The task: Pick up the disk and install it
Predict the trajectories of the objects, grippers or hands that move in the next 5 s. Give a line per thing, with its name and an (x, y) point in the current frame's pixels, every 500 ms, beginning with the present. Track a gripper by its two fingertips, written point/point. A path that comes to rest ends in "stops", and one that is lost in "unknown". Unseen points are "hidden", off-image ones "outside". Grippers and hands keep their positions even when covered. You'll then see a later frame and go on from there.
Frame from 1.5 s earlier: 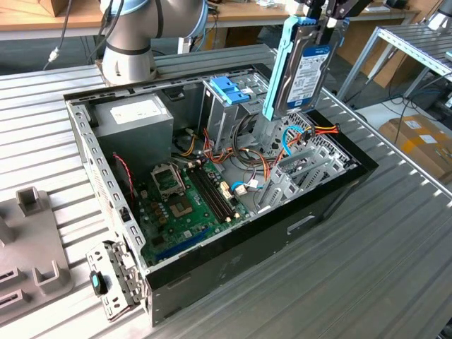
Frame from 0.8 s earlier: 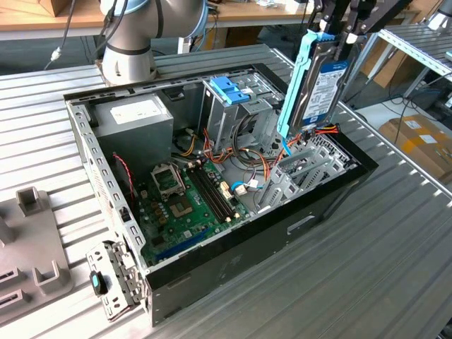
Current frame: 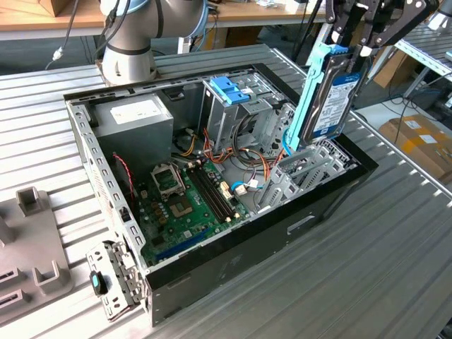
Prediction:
hard drive in blue caddy: (327, 97) (325, 99) (323, 102) (321, 105) (321, 109) (321, 116) (321, 123) (320, 127) (317, 132) (314, 137) (311, 141)
gripper: (339, 63)/(354, 71) (340, 65)/(355, 74) (339, 70)/(353, 79) (335, 71)/(348, 81) (337, 79)/(350, 89) (336, 86)/(349, 96) (337, 92)/(350, 102) (335, 97)/(347, 107) (332, 101)/(344, 112) (328, 108)/(340, 118) (324, 115)/(336, 125)

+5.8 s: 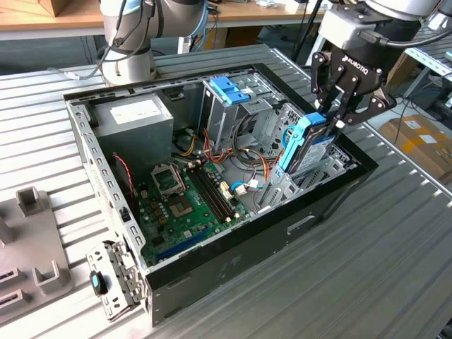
hard drive in blue caddy: (306, 149) (303, 153) (301, 158) (297, 164) (291, 175) stops
gripper: (319, 124)/(330, 134) (317, 129)/(327, 139) (317, 129)/(327, 139) (315, 127)/(329, 140) (313, 131)/(326, 144) (310, 136)/(323, 149) (309, 137)/(322, 150) stops

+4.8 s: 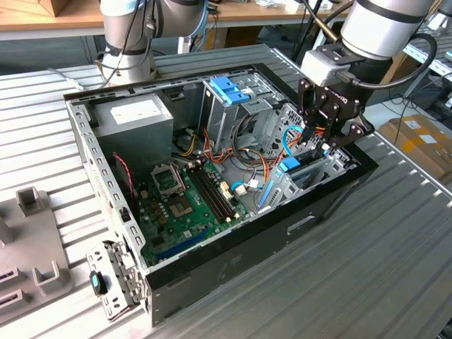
gripper: (306, 140)/(319, 153) (310, 133)/(323, 146) (312, 132)/(325, 145) (313, 128)/(326, 140) (310, 129)/(322, 141) stops

